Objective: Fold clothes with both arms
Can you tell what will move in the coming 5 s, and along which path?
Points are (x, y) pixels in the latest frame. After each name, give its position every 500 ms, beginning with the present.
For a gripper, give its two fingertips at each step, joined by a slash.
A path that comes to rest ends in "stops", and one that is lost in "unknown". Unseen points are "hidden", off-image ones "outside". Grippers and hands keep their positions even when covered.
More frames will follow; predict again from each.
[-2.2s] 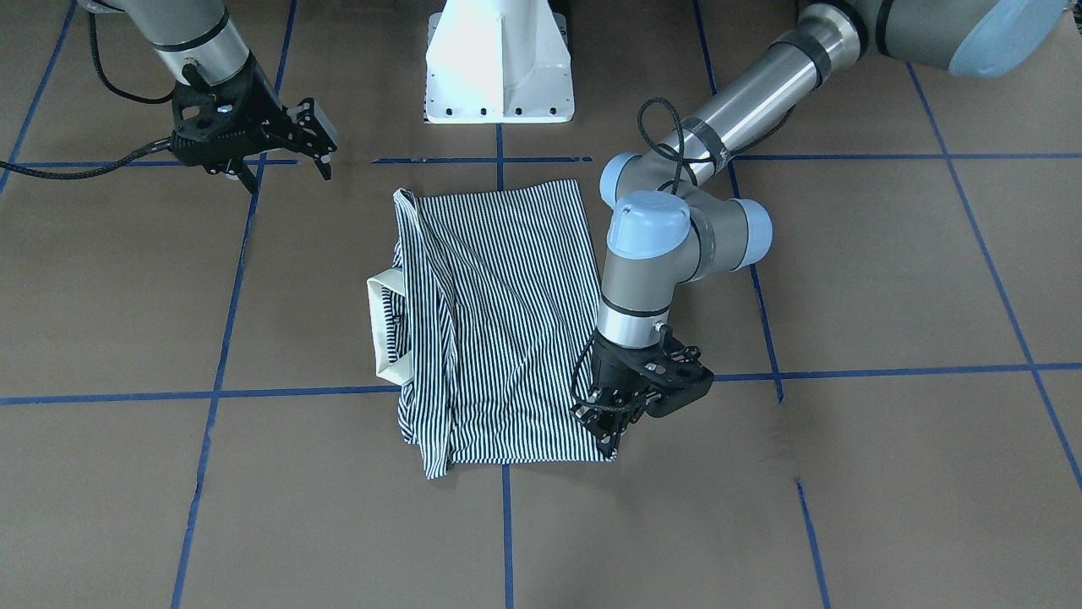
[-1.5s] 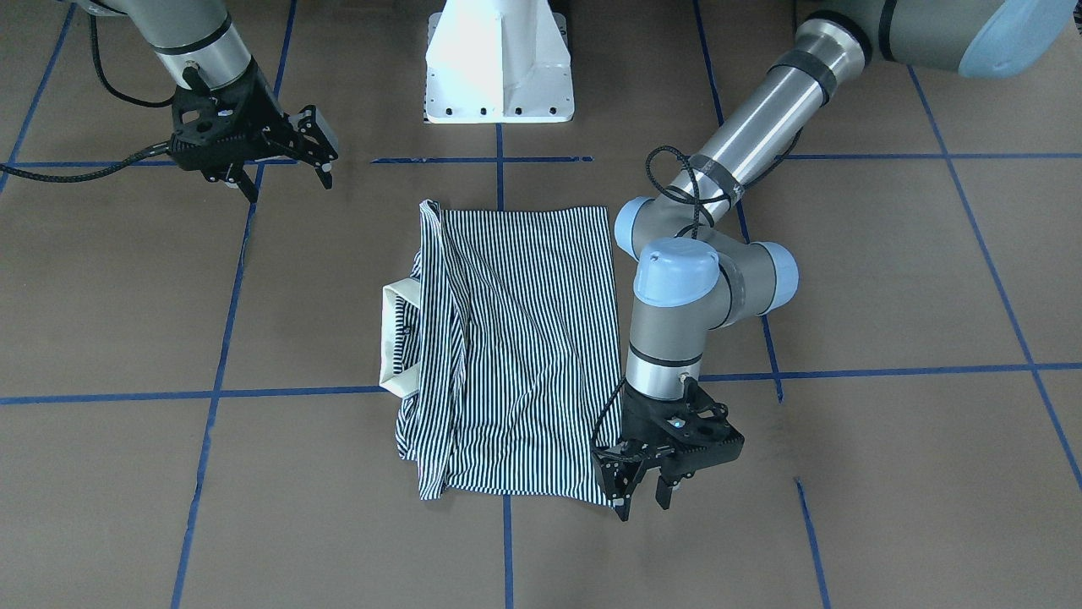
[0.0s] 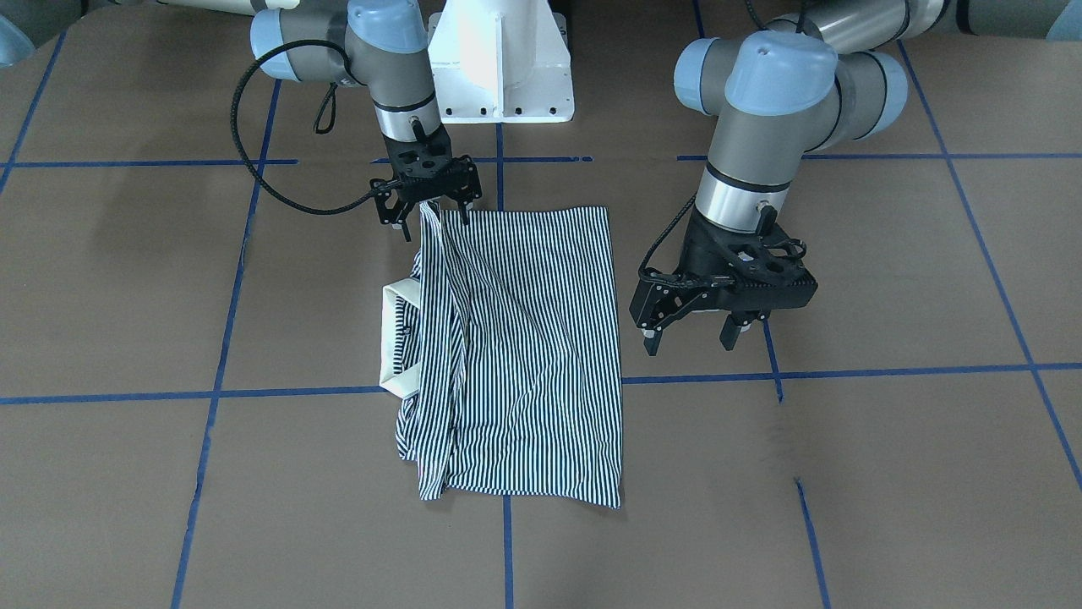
robot's left gripper: (722, 348)/(651, 352) (717, 347)/(647, 350) (712, 346)/(643, 349) (704, 342)/(635, 345) (698, 343)/(629, 344) stops
robot's right gripper: (464, 224)/(410, 240) (456, 234)/(422, 245) (457, 226)/(430, 234) (447, 226)/(435, 230) (437, 231)/(437, 231) (408, 220)/(407, 220) (403, 219)/(387, 221) (427, 281)/(366, 285) (458, 349)/(403, 354) (456, 359)/(431, 363) (449, 356)/(441, 358)

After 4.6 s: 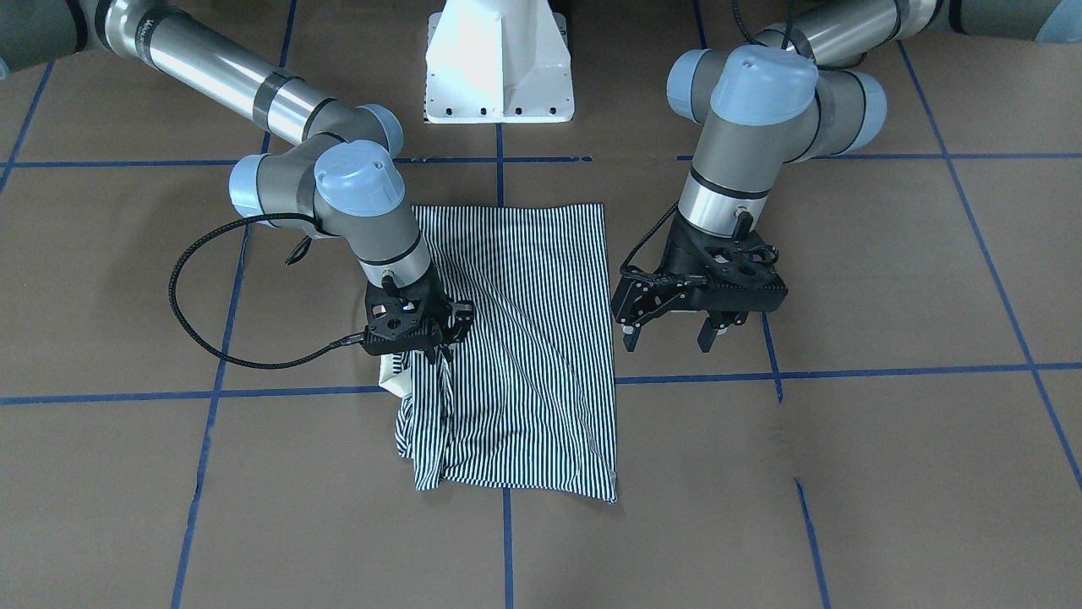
robot's left gripper: (699, 350)/(630, 349) (697, 349)/(628, 347) (696, 348)/(627, 347) (696, 348)/(627, 347) (694, 349)/(625, 347) (693, 348)/(624, 346) (687, 332)/(616, 325) (675, 288)/(600, 270) (669, 273)/(594, 253) stops
robot's right gripper: (455, 359)/(433, 362) (448, 356)/(441, 357) (429, 363)/(429, 363) (404, 364)/(404, 364) (394, 364)/(394, 364) (397, 372)/(372, 376) (418, 388)/(355, 401) (437, 425)/(371, 441) (433, 433)/(368, 451) (394, 454)/(326, 475) (317, 482)/(243, 507)

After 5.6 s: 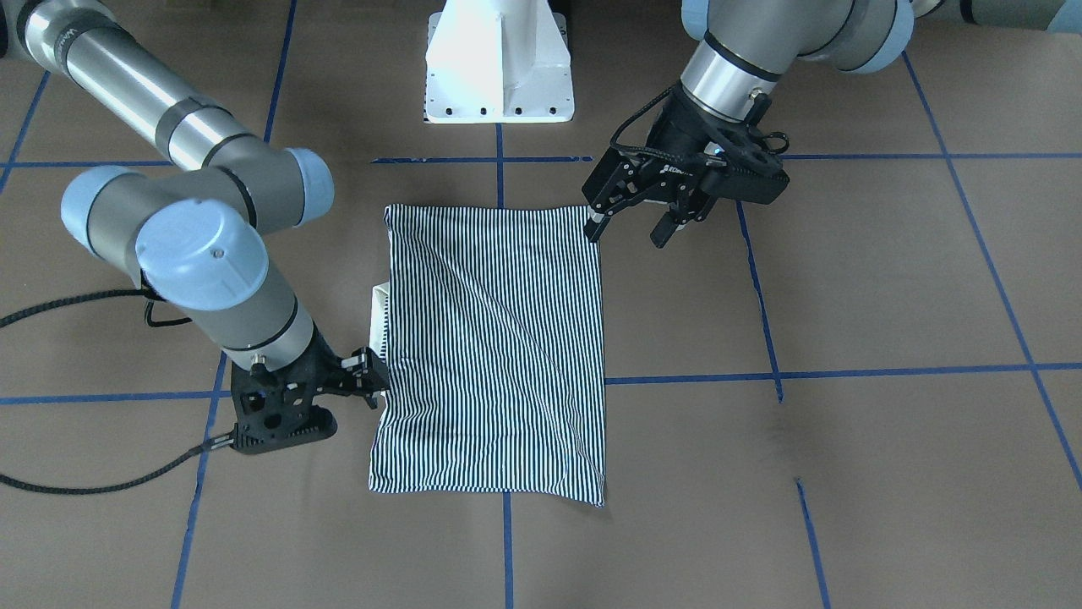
robot's left gripper: (651, 246)/(589, 239) (627, 221)/(579, 239) (604, 209)/(563, 231) (602, 208)/(563, 230) (603, 209)/(568, 230) (600, 211)/(570, 228) (598, 212)/(571, 228) (585, 221)/(583, 221) (586, 218)/(585, 218) (590, 203)/(589, 203) (588, 196)/(586, 198)
robot's right gripper: (372, 407)/(298, 424) (382, 272)/(315, 277) (397, 249)/(333, 252) stops

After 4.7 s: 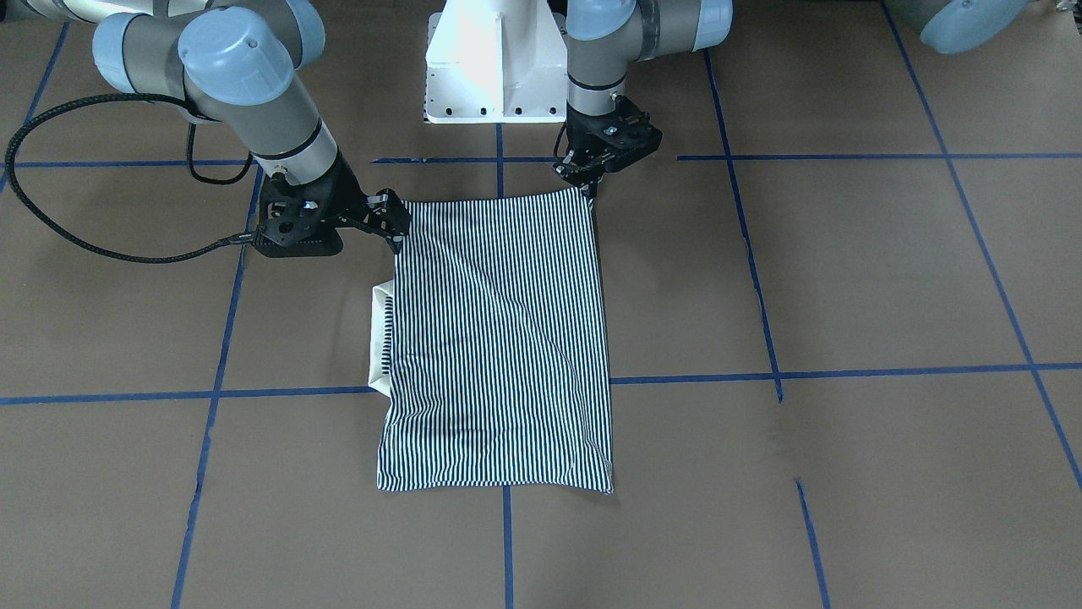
robot's left gripper: (588, 198)/(587, 199) (591, 194)/(581, 200) (605, 192)/(572, 211) (603, 194)/(571, 212) (597, 193)/(566, 211) (594, 195)/(565, 211) (595, 198)/(567, 214) (583, 206)/(576, 210) (577, 207)/(576, 207) (576, 199)/(576, 199) (576, 197)/(575, 198)
robot's right gripper: (397, 250)/(333, 252) (397, 249)/(334, 252) (397, 250)/(333, 253) (396, 251)/(333, 253) (396, 251)/(332, 253) (396, 251)/(332, 253) (396, 251)/(332, 253) (395, 251)/(332, 253) (395, 251)/(331, 253) (424, 232)/(366, 223) (457, 224)/(414, 200)

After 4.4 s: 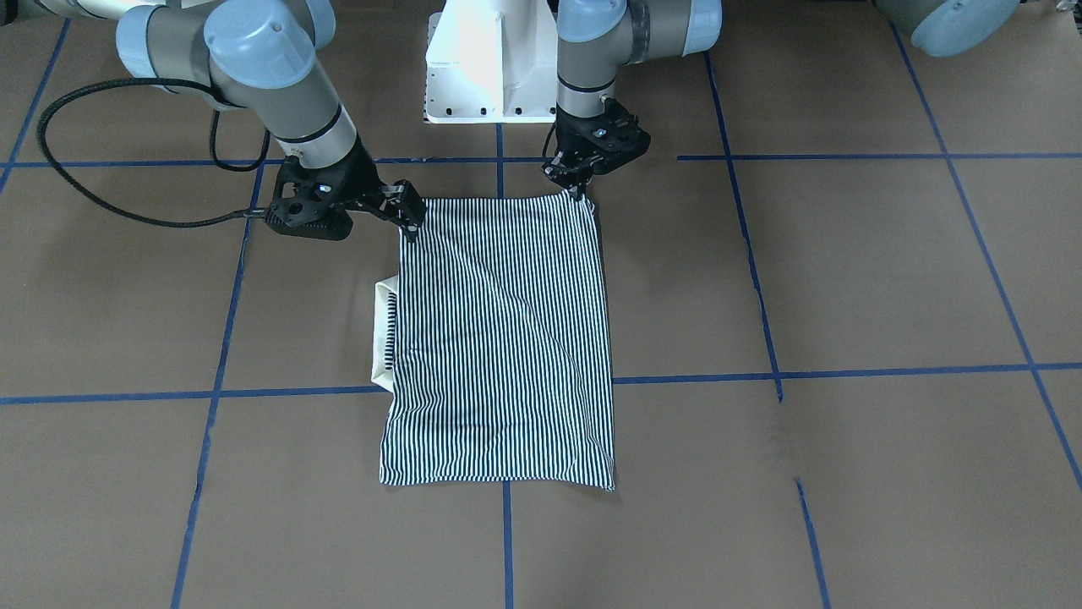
striped shirt: (497, 343) (497, 342) (497, 341) (497, 340) (497, 340) (497, 340) (497, 339) (497, 338) (499, 331) (501, 323) (504, 315)
robot's left gripper: (576, 200)/(576, 200) (576, 197)/(575, 198) (573, 194)/(573, 194) (571, 189)/(570, 189) (571, 189)/(570, 189) (570, 188)/(569, 189) (570, 189)/(569, 189) (570, 189)/(570, 190) (570, 189)/(570, 190) (568, 187)/(568, 187) (556, 157)/(555, 157)
robot's right gripper: (415, 237)/(355, 231) (456, 224)/(410, 202) (458, 223)/(421, 190) (456, 229)/(420, 196) (453, 234)/(418, 201) (450, 236)/(417, 205) (445, 233)/(424, 213) (445, 231)/(427, 213) (438, 227)/(434, 224) (440, 228)/(437, 226) (448, 206)/(446, 204)

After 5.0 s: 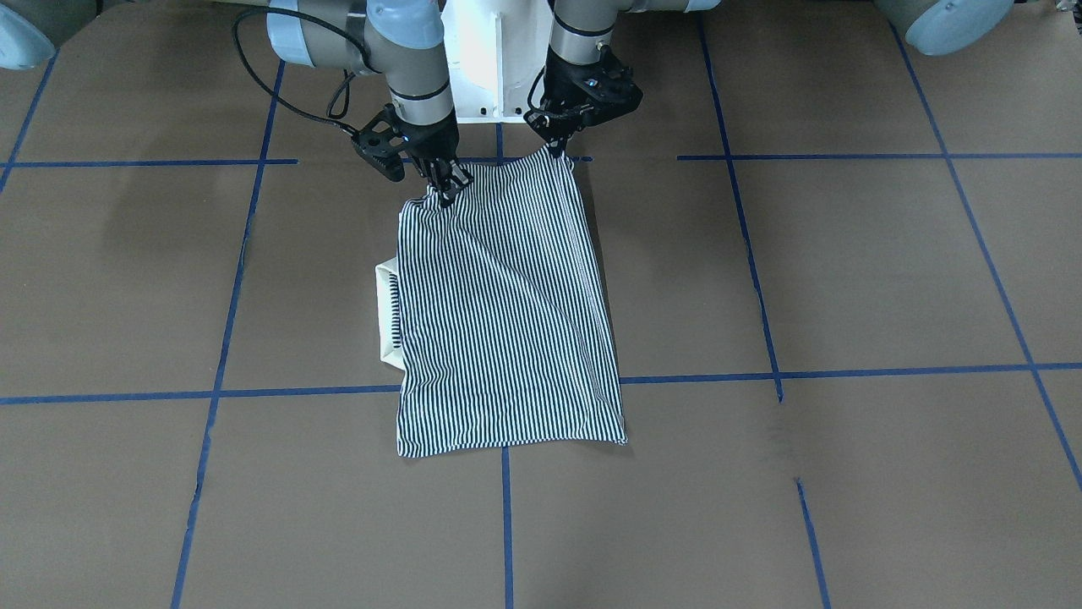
striped shirt: (504, 315) (506, 301) (508, 288) (511, 277) (511, 295) (511, 314) (511, 326) stops
robot's left gripper: (556, 156)/(555, 157) (576, 122)/(575, 122) (578, 121)/(577, 122) (581, 153)/(580, 153) (579, 163)/(579, 163) (585, 232)/(584, 232) (657, 368)/(633, 384) (683, 345)/(636, 370) (782, 318)/(726, 331) (997, 309)/(927, 308) outside
robot's right gripper: (449, 205)/(446, 203) (456, 160)/(453, 158) (458, 165)/(455, 163) (454, 204)/(451, 202) (463, 226)/(460, 225) (462, 276)/(459, 274) (457, 418)/(429, 401) (442, 448)/(387, 416) (346, 444)/(275, 424) (51, 423)/outside outside

